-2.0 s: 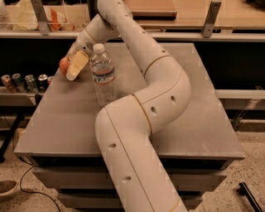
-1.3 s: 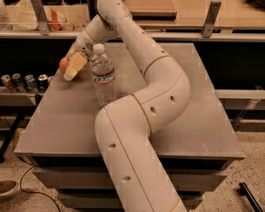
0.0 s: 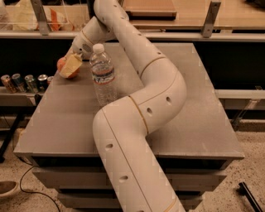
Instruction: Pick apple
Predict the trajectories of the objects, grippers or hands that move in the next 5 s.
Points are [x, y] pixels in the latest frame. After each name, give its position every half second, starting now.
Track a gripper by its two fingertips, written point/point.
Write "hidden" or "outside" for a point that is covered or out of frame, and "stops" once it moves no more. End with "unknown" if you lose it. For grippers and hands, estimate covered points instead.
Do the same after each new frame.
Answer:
red apple: [68, 68] [68, 68] [68, 68] [68, 68] [68, 68] [68, 68] [67, 66] [65, 65] [63, 62] hidden hidden
robot gripper with yellow fingers: [63, 76]/[64, 64] [63, 76]/[64, 64] [63, 76]/[64, 64] [63, 76]/[64, 64] [63, 76]/[64, 64] [63, 76]/[64, 64] [61, 75]/[63, 63] [59, 73]/[60, 61] [57, 72]/[58, 59] [57, 73]/[57, 59] [58, 75]/[57, 59]

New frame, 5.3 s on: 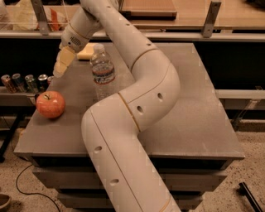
robot gripper with yellow fingers: [57, 76]/[57, 60] [54, 76]/[55, 60] [53, 75]/[54, 58] [53, 74]/[54, 57] [54, 70]/[55, 54] [58, 63]/[59, 48] [68, 50]/[68, 36] [77, 37]/[77, 24] [80, 39]/[79, 25] [67, 54]/[68, 38] [51, 65]/[54, 48]

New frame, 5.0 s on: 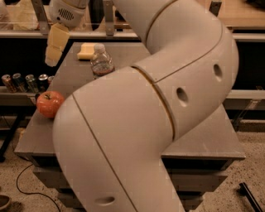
robot gripper with yellow fingers: [51, 65]/[54, 48] [43, 69]/[47, 52] [39, 72]/[43, 55] [35, 75]/[40, 57] [29, 85]/[35, 66] [36, 102]/[41, 81] [31, 111]/[39, 87] [26, 115]/[36, 89] [24, 114]/[35, 89] [24, 109]/[35, 85] [30, 103]/[39, 81]

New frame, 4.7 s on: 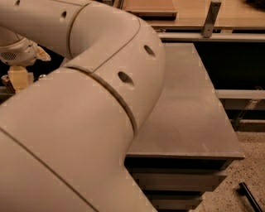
robot gripper with yellow fingers: [24, 107]/[35, 84] [37, 101]/[45, 80] [42, 102]/[48, 81] [40, 106]/[46, 83] [43, 107]/[49, 85] [46, 109]/[51, 87] [47, 111]/[52, 89] [48, 113]/[53, 91] [49, 115]/[54, 93] [49, 115]/[54, 93] [53, 112]/[56, 94]

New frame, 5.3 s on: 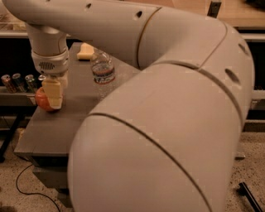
red apple: [49, 99] [46, 98] [42, 100] stops
robot gripper with yellow fingers: [57, 108]/[58, 96] [59, 104]/[60, 98] [60, 102]/[61, 99] [54, 112]/[58, 95] [53, 115]/[57, 93] [51, 115]/[55, 94] [48, 116]/[53, 94] [47, 118]/[51, 95] [43, 118]/[48, 96] [39, 119]/[45, 97] [36, 120]/[42, 97]

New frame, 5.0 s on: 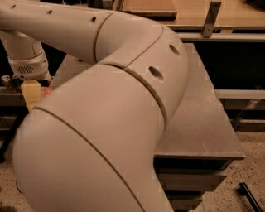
red apple: [43, 100] [42, 98] [43, 97] [44, 97] [45, 97] [45, 97] [46, 96] [46, 92] [46, 87] [44, 81] [40, 70]
robot gripper with yellow fingers: [36, 120]/[42, 97] [40, 114]/[43, 95] [41, 110]/[44, 92] [43, 110]/[46, 92] [43, 110]/[46, 92] [44, 110]/[47, 92] [45, 109]/[48, 91] [45, 105]/[48, 87] [45, 102]/[47, 83] [43, 96]/[46, 77] [39, 85]/[42, 67]

